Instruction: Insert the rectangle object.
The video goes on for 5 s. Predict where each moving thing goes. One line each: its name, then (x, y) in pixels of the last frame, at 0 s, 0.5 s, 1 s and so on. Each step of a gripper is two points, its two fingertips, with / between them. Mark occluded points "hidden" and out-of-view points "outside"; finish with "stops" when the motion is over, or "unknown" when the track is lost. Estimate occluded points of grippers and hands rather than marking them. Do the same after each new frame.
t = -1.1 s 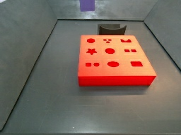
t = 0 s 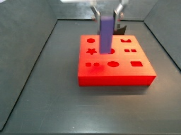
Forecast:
purple rectangular peg: (106, 36) (120, 38) (133, 40) (143, 41) (147, 47) (146, 48) (146, 45) (146, 44) (146, 47) (146, 51) (145, 50)
robot gripper: (99, 32)/(115, 30) (113, 33)/(129, 32) (126, 35)/(142, 33) (136, 37)/(152, 35) (140, 44)/(156, 42) (141, 46)/(156, 43) (140, 43)/(156, 41) (140, 41)/(156, 39) (141, 43)/(157, 42) (141, 47)/(156, 46) (140, 46)/(156, 46)

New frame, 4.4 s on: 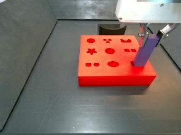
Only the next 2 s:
purple rectangular peg: (146, 51) (145, 50) (144, 50) (141, 56) (137, 63)
robot gripper: (142, 47)/(157, 47) (141, 47)/(156, 46) (140, 46)/(155, 45) (137, 52)/(151, 52) (133, 60)/(147, 59)

